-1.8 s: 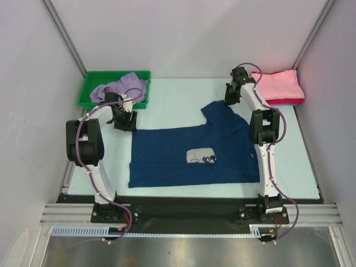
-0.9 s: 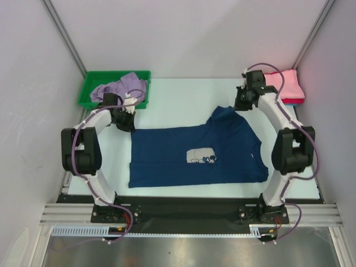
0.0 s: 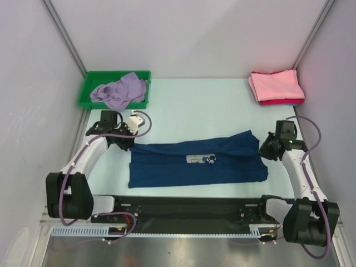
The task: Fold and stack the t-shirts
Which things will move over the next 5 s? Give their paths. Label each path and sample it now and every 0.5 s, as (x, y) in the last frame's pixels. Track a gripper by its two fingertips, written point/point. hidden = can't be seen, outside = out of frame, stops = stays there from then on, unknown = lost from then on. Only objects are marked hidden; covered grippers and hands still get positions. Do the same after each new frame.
robot's left gripper: (134, 145)/(134, 145) (132, 157)/(132, 157) (128, 147)/(137, 158) (125, 143)/(136, 150) (124, 142)/(135, 149) (124, 143)/(135, 150) (125, 143)/(135, 150) (125, 143)/(136, 150) (125, 142)/(136, 149) (126, 143)/(137, 150) (130, 136)/(140, 144)
robot's right gripper: (259, 154)/(259, 154) (261, 155)/(261, 155) (259, 147)/(265, 152) (234, 146)/(242, 150) (231, 146)/(237, 148) (230, 150)/(230, 150) (225, 171)/(227, 172) (231, 161)/(235, 163) (234, 154)/(234, 154) (237, 170)/(237, 170) (249, 156)/(252, 159)

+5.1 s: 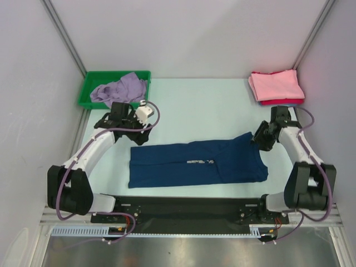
navy blue t-shirt: (199, 162) (199, 162) (200, 162) (200, 161) (200, 161) (200, 161) (200, 161) (200, 161) (199, 161) (195, 158) (192, 149)
robot's left gripper: (137, 130)/(147, 139) (126, 137)/(138, 145) (129, 142)/(137, 148) (124, 136)/(135, 142) (127, 144)/(137, 150) (128, 143)/(138, 150) (128, 141)/(138, 148) (128, 140)/(138, 147) (137, 148)/(139, 151) (144, 168)/(144, 168) (159, 184)/(159, 184)
robot's right gripper: (250, 144)/(257, 148) (249, 137)/(251, 138) (251, 130)/(251, 130) (255, 131)/(262, 136) (254, 160)/(260, 167) (255, 169)/(255, 169) (256, 173)/(256, 173) (258, 170)/(265, 179) (259, 175)/(259, 175) (247, 146)/(247, 146) (221, 107)/(221, 107)

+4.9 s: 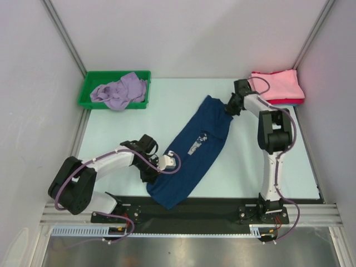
navy blue t-shirt: (192, 151) (194, 142) (194, 142) (194, 142) (194, 142) (200, 140) (202, 139) (202, 139) (201, 143) (201, 132) (201, 124)
robot's left gripper: (154, 183)/(154, 183) (173, 180)/(173, 182) (163, 167)/(165, 179) (154, 164)/(157, 177) (149, 165)/(152, 179) (164, 167)/(164, 184) (178, 180)/(172, 193) (182, 184)/(180, 187) (185, 199)/(185, 199) (184, 156)/(184, 156) (184, 129)/(184, 129)
robot's right gripper: (226, 114)/(226, 114) (213, 96)/(215, 97) (221, 84)/(228, 88) (219, 131)/(227, 135) (211, 147)/(211, 147) (223, 137)/(227, 139) (224, 166)/(231, 169) (217, 185)/(224, 188) (223, 193)/(223, 193) (224, 154)/(224, 154) (221, 129)/(221, 129)

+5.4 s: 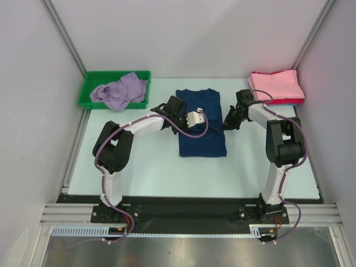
navy blue t-shirt: (201, 123) (201, 123) (201, 123) (201, 123) (201, 123) (202, 129) (203, 136) (204, 143) (204, 140) (203, 138) (203, 137)
robot's left gripper: (184, 129)/(184, 129) (178, 111)/(182, 118) (186, 128)/(189, 134) (181, 133)/(185, 138) (182, 140)/(185, 151) (183, 146)/(184, 156) (183, 153)/(183, 153) (174, 169)/(174, 169) (178, 136)/(178, 136) (180, 122)/(181, 122) (173, 104)/(179, 110)
robot's right gripper: (222, 129)/(222, 129) (229, 116)/(234, 119) (211, 131)/(212, 131) (218, 138)/(219, 139) (220, 152)/(226, 154) (220, 153)/(225, 155) (224, 156)/(224, 156) (225, 177)/(225, 177) (225, 141)/(225, 141) (223, 125)/(223, 125) (233, 115)/(237, 118)

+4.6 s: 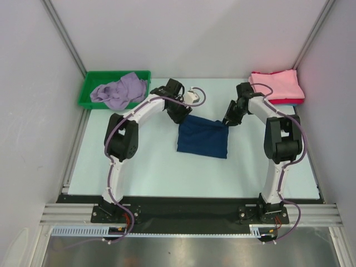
navy blue t-shirt: (203, 137) (203, 136) (203, 136) (203, 136) (203, 136) (203, 136) (206, 132) (212, 125) (229, 111) (243, 94) (254, 83)
robot's left gripper: (178, 117)/(182, 123) (173, 108)/(178, 113) (183, 117)/(188, 121) (180, 110)/(187, 116) (188, 143)/(190, 146) (183, 143)/(189, 151) (153, 123)/(165, 133) (129, 125)/(144, 134) (127, 126)/(142, 134) stops
robot's right gripper: (223, 124)/(226, 126) (230, 115)/(231, 116) (219, 123)/(219, 123) (226, 115)/(227, 116) (218, 146)/(220, 147) (224, 141)/(233, 146) (224, 133)/(230, 136) (226, 129)/(226, 129) (244, 96)/(244, 96) (257, 75)/(257, 75) (266, 64)/(266, 64)

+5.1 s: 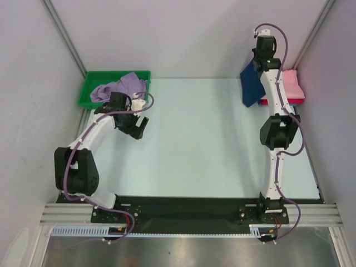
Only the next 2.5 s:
navy blue t-shirt: (255, 82) (259, 73) (270, 75) (269, 80) (269, 83) (269, 86)
robot's left gripper: (127, 128)/(141, 137) (126, 128)/(140, 136) (125, 126)/(139, 135) (124, 128)/(138, 137) (123, 129)/(137, 139) (120, 123)/(135, 133)
robot's right gripper: (267, 63)/(267, 63) (274, 55)/(274, 55) (291, 58)/(291, 58) (292, 70)/(292, 70) (294, 68)/(313, 66) (274, 70)/(294, 71)

